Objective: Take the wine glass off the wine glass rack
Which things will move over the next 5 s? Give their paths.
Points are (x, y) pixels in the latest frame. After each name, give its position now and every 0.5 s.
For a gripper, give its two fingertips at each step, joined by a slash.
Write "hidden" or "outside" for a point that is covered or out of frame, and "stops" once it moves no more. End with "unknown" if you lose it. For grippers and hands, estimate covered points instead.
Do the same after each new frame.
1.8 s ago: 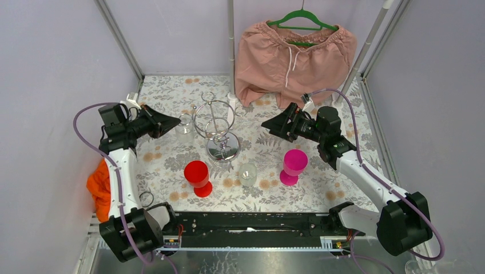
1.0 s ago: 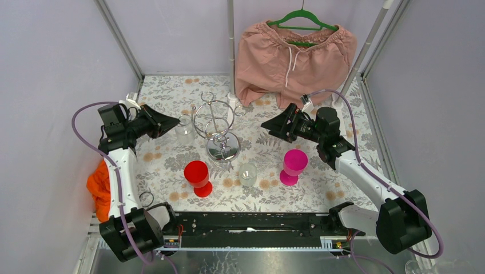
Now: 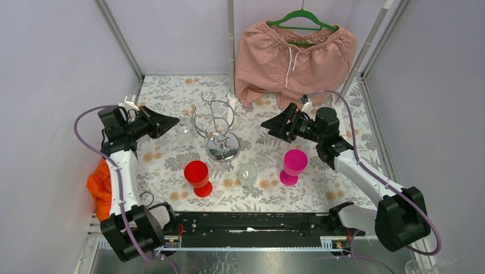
clear wine glass: (185, 127) (184, 129) (182, 129) (179, 129) (175, 127) (164, 119) (159, 94) (201, 81) (248, 76) (283, 81) (284, 85)
robot's left gripper: (180, 118)/(180, 118) (179, 118)/(179, 118) (176, 119)/(176, 119) (173, 117)/(173, 117) (170, 114)/(170, 114) (159, 106)/(159, 106) (153, 88)/(153, 88) (179, 71)/(179, 71) (247, 67)/(247, 67) (271, 69)/(271, 69) (267, 76)/(267, 76)
robot's right gripper: (262, 124)/(269, 131) (262, 124)/(269, 132) (262, 125)/(269, 133) (262, 125)/(269, 133) (262, 125)/(269, 133) (263, 125)/(270, 134) (266, 124)/(272, 132) (275, 115)/(281, 124) (297, 101)/(301, 111) (314, 97)/(305, 109) (319, 88)/(309, 96)

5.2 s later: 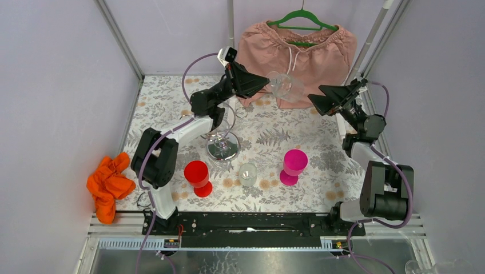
clear wine glass: (285, 86) (289, 86) (292, 88) (290, 91) (288, 94) (291, 98) (296, 104) (304, 111) (310, 109) (323, 111) (330, 120)
robot's left gripper: (266, 77)/(266, 77) (273, 74)/(273, 74) (276, 76)/(276, 76) (272, 79)/(272, 79) (266, 85)/(266, 85) (267, 89)/(267, 89) (270, 91)/(267, 90) (276, 92)/(273, 90) (228, 85)/(233, 82) (198, 103)/(205, 99) (188, 106)/(199, 102)
robot's right gripper: (320, 85)/(309, 94) (321, 81)/(308, 89) (313, 81)/(299, 89) (307, 83)/(294, 88) (304, 89)/(295, 91) (304, 94)/(301, 94) (308, 100)/(305, 100) (315, 115)/(312, 113) (313, 112)/(313, 110) (314, 100)/(316, 101) (329, 115)/(332, 116)

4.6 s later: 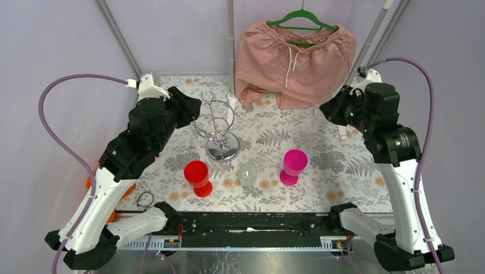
clear wine glass: (327, 114) (331, 123) hidden hidden hidden hidden hidden (332, 156) (328, 157) (329, 161) (331, 165)
robot's left gripper: (193, 105)/(202, 101) (191, 107)/(203, 102) (186, 108)/(198, 102) (181, 109)/(192, 104) (178, 110)/(188, 104) (180, 111)/(190, 105) (184, 111)/(193, 107) (189, 113)/(197, 109) (191, 114)/(200, 110) stops
robot's right gripper: (322, 107)/(324, 107) (329, 120)/(332, 121) (309, 105)/(312, 106) (277, 101)/(280, 100) (266, 110)/(268, 110) (285, 115)/(288, 115) (322, 139)/(325, 139) (321, 156)/(324, 157) (316, 160)/(319, 161) (322, 158)/(325, 159) (325, 160)/(328, 162)

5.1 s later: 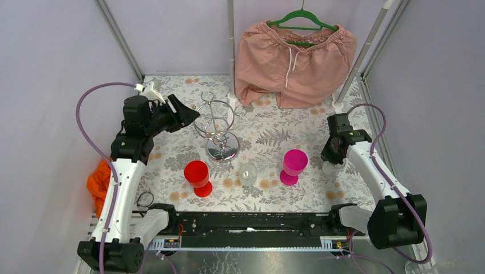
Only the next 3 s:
robot's right gripper: (326, 160)/(328, 161) (326, 161)/(328, 162) (325, 163)/(328, 164) (325, 162)/(332, 167) (330, 138)/(342, 146) (312, 124)/(333, 132) (309, 121)/(330, 127)

